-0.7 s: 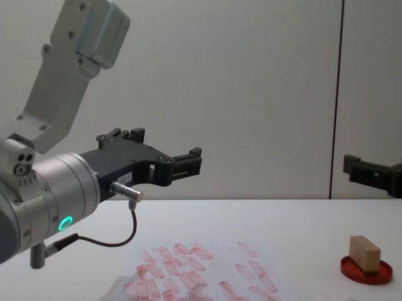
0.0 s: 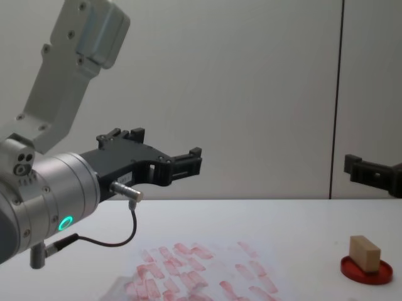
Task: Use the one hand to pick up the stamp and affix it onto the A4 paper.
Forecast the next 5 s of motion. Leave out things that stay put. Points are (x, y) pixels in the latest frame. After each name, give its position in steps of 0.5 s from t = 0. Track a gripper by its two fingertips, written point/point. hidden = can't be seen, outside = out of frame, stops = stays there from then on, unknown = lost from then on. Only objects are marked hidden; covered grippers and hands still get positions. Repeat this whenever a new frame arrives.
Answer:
wooden block stamp: (365, 253) (365, 253) (365, 253) (365, 253) (365, 253) (366, 253) (369, 255) (368, 250) (362, 231) (323, 202) (274, 219)
right gripper: (349, 164)/(400, 169) (351, 181)/(400, 185) (353, 199)/(401, 201) (355, 216)/(401, 216) (344, 231)/(389, 228) (348, 243)/(384, 240) (357, 253)/(377, 250) (357, 249)/(373, 246) (351, 231)/(367, 228) (312, 202)/(328, 200) (264, 219)/(279, 216)

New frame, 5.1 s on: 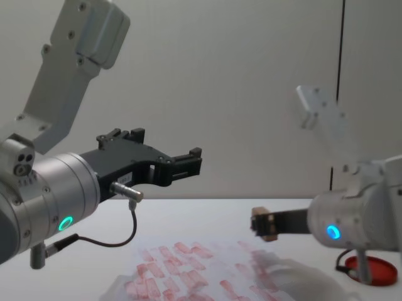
wooden block stamp: (264, 224) (246, 240) (244, 246) (243, 246) (243, 230) (250, 179) (293, 161) (351, 195) (376, 222) (386, 244) (378, 260)
right gripper: (254, 224)/(269, 221) (236, 240)/(251, 236) (234, 245)/(249, 241) (233, 245)/(248, 242) (233, 229)/(248, 226) (240, 178)/(255, 176) (283, 159)/(298, 158) (339, 193)/(356, 191) (363, 220)/(380, 218) (371, 241)/(393, 238) (349, 245)/(392, 242)

